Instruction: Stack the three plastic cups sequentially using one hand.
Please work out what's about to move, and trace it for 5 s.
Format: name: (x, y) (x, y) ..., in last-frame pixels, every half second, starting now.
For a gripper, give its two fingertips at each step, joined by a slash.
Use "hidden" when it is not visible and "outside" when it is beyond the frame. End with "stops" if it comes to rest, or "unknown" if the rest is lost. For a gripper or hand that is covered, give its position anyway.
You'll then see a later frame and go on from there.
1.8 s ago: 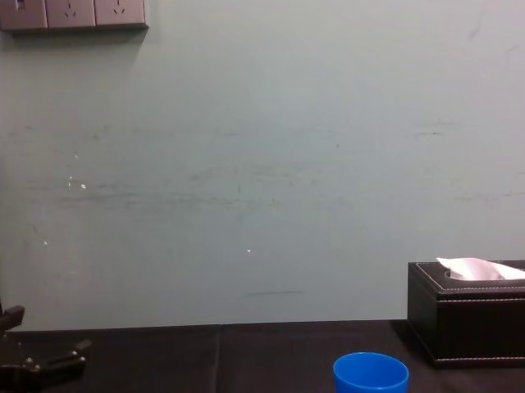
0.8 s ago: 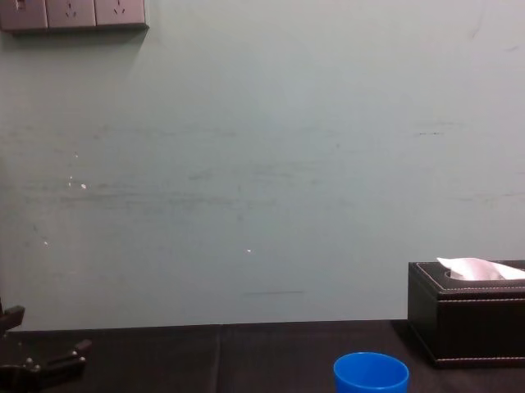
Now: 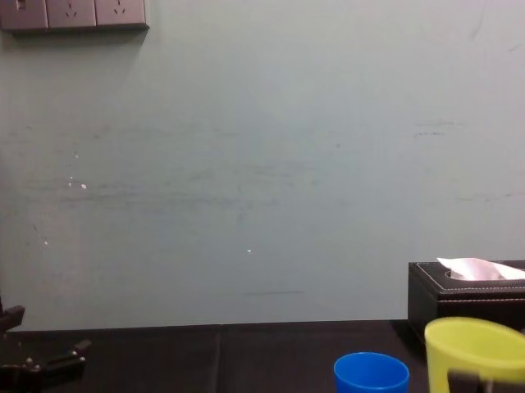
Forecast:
yellow-green plastic cup: (475, 387) (443, 290) (413, 303) (383, 316) (372, 327) (372, 335) (372, 338) (372, 380) (372, 391) stops
right gripper: (454, 385)/(490, 350) (417, 280)/(453, 257) (387, 294)/(424, 271) (357, 309)/(395, 284) (345, 319)/(383, 294) (345, 327)/(383, 302) (345, 330)/(382, 304) (343, 333)/(388, 300) (349, 325)/(397, 290) (366, 342)/(405, 295) outside

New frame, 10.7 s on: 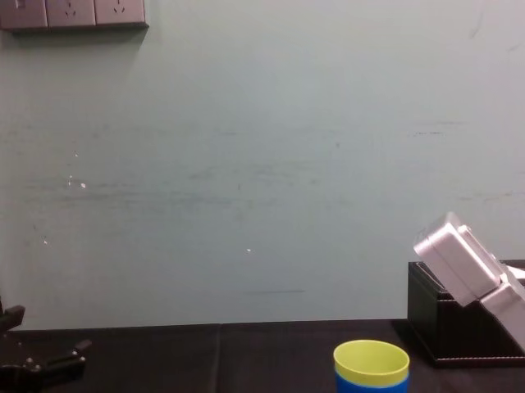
purple plastic cup: hidden hidden hidden (308, 391) (332, 350) (357, 308) (367, 292) (368, 294) (376, 294) (375, 303) (373, 312)
right gripper: outside outside outside (285, 391)/(316, 378) (310, 350)/(342, 330) (335, 306)/(368, 283) (345, 290)/(379, 264) (346, 291)/(380, 266) (354, 291)/(388, 267) (353, 300)/(386, 275) (351, 309)/(385, 283)

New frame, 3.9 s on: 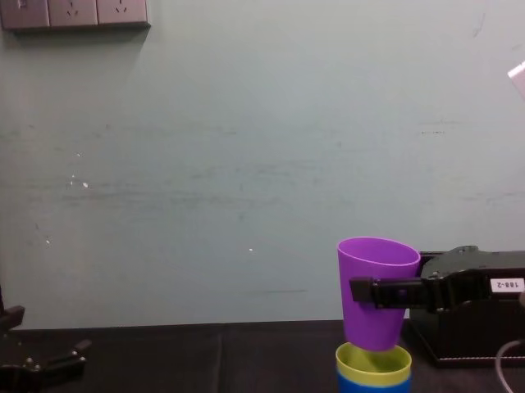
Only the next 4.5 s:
purple plastic cup: (377, 292) (375, 301) (374, 310) (372, 318) (372, 329) (372, 361) (372, 380) stops
right gripper: (354, 289)/(388, 265) (353, 298)/(387, 273) (352, 307)/(385, 281) (350, 315)/(384, 289) (349, 320)/(383, 293) (348, 320)/(385, 290) (358, 305)/(399, 277) (431, 286)/(476, 260) (472, 316)/(518, 295) (471, 315)/(516, 293)

